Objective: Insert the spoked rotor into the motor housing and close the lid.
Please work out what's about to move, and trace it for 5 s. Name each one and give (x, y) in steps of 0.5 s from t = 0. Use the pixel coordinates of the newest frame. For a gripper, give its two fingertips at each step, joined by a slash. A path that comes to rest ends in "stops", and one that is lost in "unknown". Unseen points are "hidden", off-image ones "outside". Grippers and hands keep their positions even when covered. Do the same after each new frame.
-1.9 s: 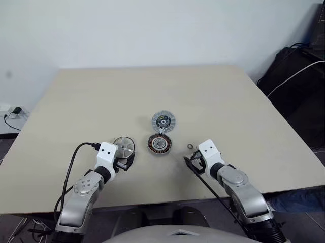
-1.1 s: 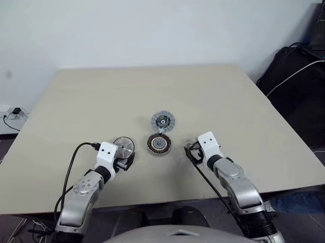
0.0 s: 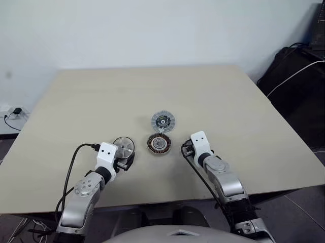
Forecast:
left gripper: (115, 149)/(135, 152) (115, 149)/(135, 152) (115, 149)/(135, 152) (115, 149)/(135, 152) (115, 149)/(135, 152) (114, 150)/(134, 153) (114, 150)/(134, 153) (114, 150)/(134, 153) (113, 150)/(133, 153) (113, 150)/(133, 153) (111, 148)/(126, 145)
right gripper: (188, 146)/(193, 143) (184, 138)/(192, 132) (179, 141)/(191, 134) (179, 145)/(193, 139) (185, 147)/(192, 143) (178, 146)/(182, 143) (166, 145)/(171, 142) (156, 144)/(161, 141) (163, 141)/(168, 138) (169, 139)/(174, 135) (166, 139)/(171, 135)

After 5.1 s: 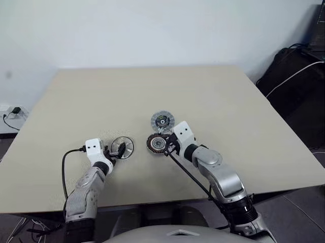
spoked metal rotor: (122, 148) (124, 146) (124, 145) (126, 143) (119, 135) (153, 128) (164, 139) (162, 140) (165, 144) stops
left gripper: (111, 147)/(124, 143) (122, 150)/(131, 146) (121, 148)/(125, 145) (122, 146)/(124, 144) (116, 140)/(118, 137) (150, 133)/(152, 130) (159, 143)/(161, 140) (158, 144)/(160, 141) (160, 142)/(162, 137) (153, 138)/(154, 134) (136, 142)/(138, 140)
right gripper: (166, 139)/(171, 135) (169, 137)/(174, 134) (168, 138)/(173, 134) (168, 138)/(173, 135) (172, 138)/(177, 135) (182, 144)/(187, 142) (184, 145)/(188, 143) (184, 145)/(188, 143) (184, 144)/(189, 142) (184, 144)/(189, 142) (179, 148)/(184, 146)

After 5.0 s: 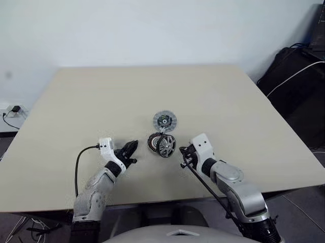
spoked metal rotor: (167, 146) (167, 146) (166, 146) (166, 146) (167, 143) (169, 139) (171, 135) (164, 139) (161, 140) stops
left gripper: (136, 142)/(138, 140) (127, 143)/(131, 142) (126, 142)/(130, 142) (126, 141)/(129, 141) (125, 141)/(129, 140) (125, 140)/(129, 140) (125, 140)/(129, 139) (128, 142)/(133, 143) (134, 147)/(139, 149) (137, 148)/(141, 150) (139, 150)/(143, 152)
right gripper: (179, 148)/(184, 146) (171, 153)/(179, 147) (168, 150)/(178, 144) (168, 150)/(175, 145) (171, 148)/(175, 143) (173, 144)/(177, 140) (175, 140)/(179, 137) (169, 142)/(172, 140) stops

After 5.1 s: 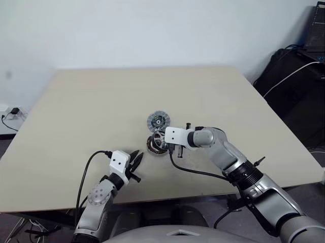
right gripper: (167, 142)/(170, 140) (165, 143)/(170, 137) (168, 137)/(172, 131) (164, 140)/(167, 136) (163, 144)/(166, 140) (160, 143)/(163, 140) (161, 144)/(164, 140) (164, 146)/(168, 141) stops

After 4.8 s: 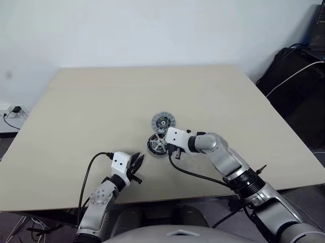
spoked metal rotor: (159, 144) (162, 142) (174, 143) (180, 147) (181, 148) (180, 148) (180, 148) hidden hidden hidden hidden
right gripper: (165, 146)/(169, 143) (168, 145)/(171, 142) (180, 145)/(183, 143) (186, 150)/(190, 146) (181, 143)/(185, 138) (172, 143)/(175, 138) (162, 146)/(165, 142) (160, 146)/(163, 143) (159, 146)/(162, 144) (158, 144)/(161, 142) (155, 146)/(158, 144)

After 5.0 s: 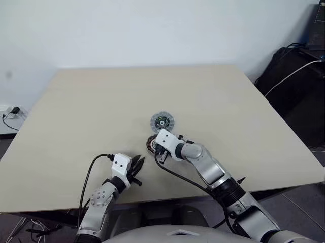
spoked metal rotor: hidden (180, 148) (180, 148) (181, 148) (182, 146) (182, 142) (171, 141) (163, 141) (161, 143) stops
right gripper: (155, 146)/(158, 144) (179, 137)/(184, 132) (183, 144)/(188, 139) (186, 151)/(191, 145) (188, 150)/(192, 145) (189, 146)/(192, 142) (178, 144)/(181, 141) (169, 144)/(172, 141) (168, 145)/(171, 142) (168, 146)/(172, 141) (169, 146)/(173, 140)

